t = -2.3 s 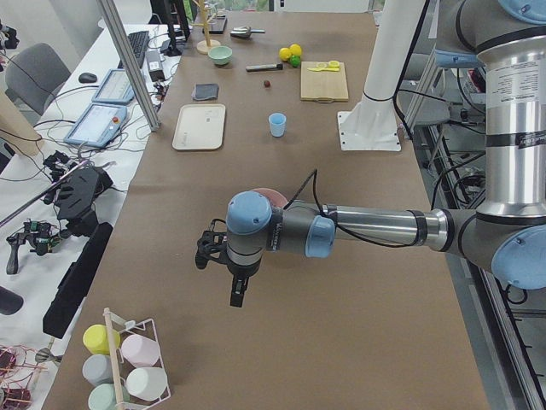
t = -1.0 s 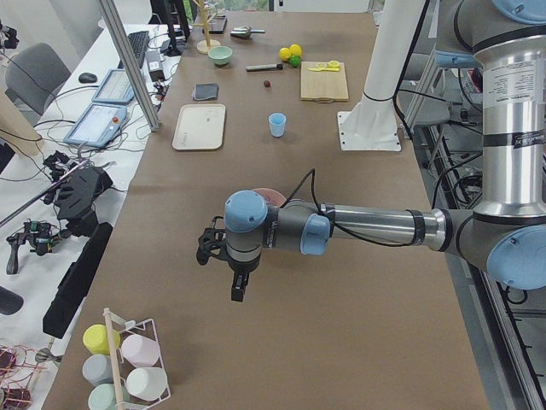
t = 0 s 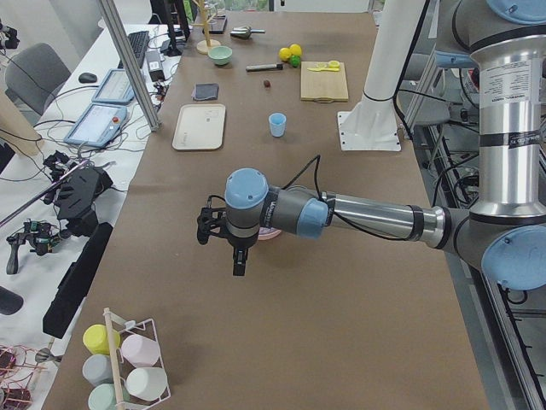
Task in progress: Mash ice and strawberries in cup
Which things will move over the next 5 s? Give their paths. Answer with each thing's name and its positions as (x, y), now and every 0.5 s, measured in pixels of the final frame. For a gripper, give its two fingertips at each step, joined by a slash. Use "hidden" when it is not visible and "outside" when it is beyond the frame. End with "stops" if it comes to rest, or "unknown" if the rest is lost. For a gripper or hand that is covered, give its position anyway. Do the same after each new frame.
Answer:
clear ice cube: hidden (269, 215) (269, 215) (269, 215) (269, 215) (269, 215) (269, 215) (269, 215) (269, 215) (268, 214) (265, 200)
robot's left gripper: (239, 271)/(242, 242) (239, 252)/(242, 225) (246, 236)/(243, 211) (254, 220)/(247, 198) (264, 213)/(254, 194) (272, 213)/(262, 196) (276, 216)/(265, 200) (276, 216)/(263, 202) (275, 221)/(262, 209) (271, 219)/(265, 214) (270, 208)/(264, 204)

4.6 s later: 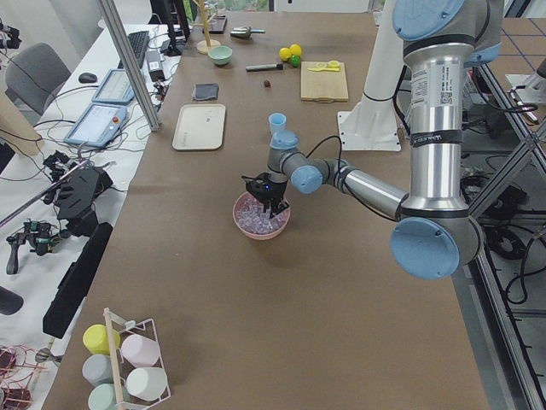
clear ice cube: (268, 214) (264, 196) (261, 140) hidden hidden hidden hidden hidden hidden hidden hidden
robot's left gripper: (271, 218)/(266, 213) (267, 200)/(262, 195) (260, 141)/(256, 137) (273, 123)/(271, 118) (277, 122)/(275, 117) (278, 120)/(274, 111) (271, 125)/(269, 112) (260, 155)/(268, 144) (256, 192)/(268, 181) (250, 215)/(264, 202) (254, 226)/(265, 213)

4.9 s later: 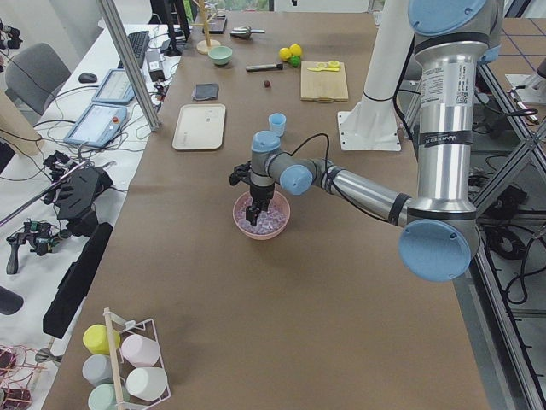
clear ice cube: (265, 225) (265, 225) (265, 225) (265, 224) (266, 224) (266, 223) (266, 202) (266, 165) (267, 136) (273, 123) (276, 115)
robot's left gripper: (253, 225)/(264, 212) (257, 228)/(265, 215) (260, 229)/(267, 215) (263, 228)/(269, 216) (265, 229)/(269, 219) (266, 226)/(268, 221) (267, 212)/(270, 207) (260, 168)/(262, 163) (269, 128)/(270, 124) (275, 115)/(275, 111) (276, 118)/(277, 111)

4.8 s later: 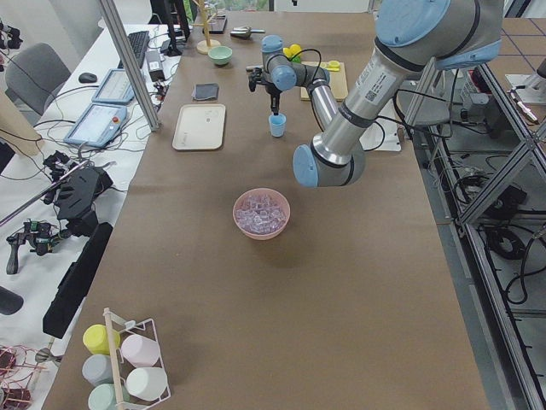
robot's left gripper: (276, 116)/(277, 112) (276, 118)/(277, 108) (261, 134)/(264, 123) (253, 168)/(255, 156) (261, 185)/(255, 173) (266, 201)/(255, 191) (267, 213)/(255, 204) (270, 216)/(258, 207) (271, 216)/(261, 209) stops

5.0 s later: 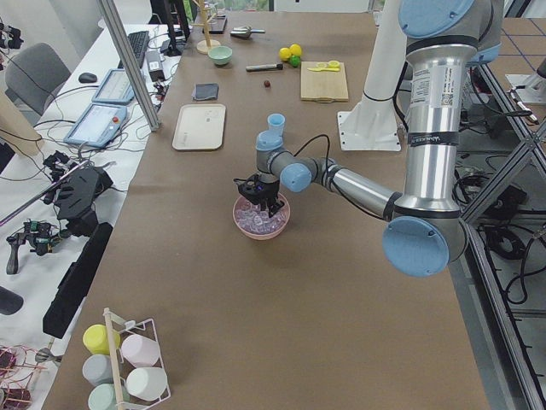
clear ice cube: (264, 216) (264, 216) (264, 216) (264, 216) (264, 216) (264, 216) (264, 216) (263, 208) (260, 190) (258, 173) hidden
robot's left gripper: (271, 217)/(263, 211) (270, 219)/(264, 214) (265, 214)/(265, 214) (266, 214)/(261, 209) (268, 216)/(260, 208) (269, 219)/(261, 211) (270, 220)/(261, 213) (268, 218)/(263, 214) (268, 214)/(264, 210) (265, 184)/(262, 180) (266, 138)/(264, 135)

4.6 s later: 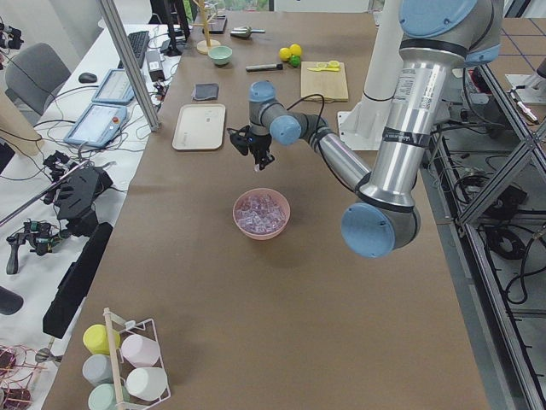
robot's left gripper: (262, 170)/(259, 166) (269, 131)/(267, 127) (276, 119)/(274, 115) (280, 118)/(276, 110) (270, 119)/(267, 103) (249, 149)/(252, 132) (232, 183)/(239, 165) (220, 199)/(228, 180) (217, 203)/(224, 183) stops
robot's right gripper: (300, 2)/outside (299, 2)/outside (299, 3)/outside (298, 2)/outside (284, 2)/outside (265, 14)/(264, 12) (258, 39)/(257, 34) (259, 69)/(258, 63) (265, 82)/(263, 75) (268, 85)/(266, 79) (268, 87)/(266, 81)

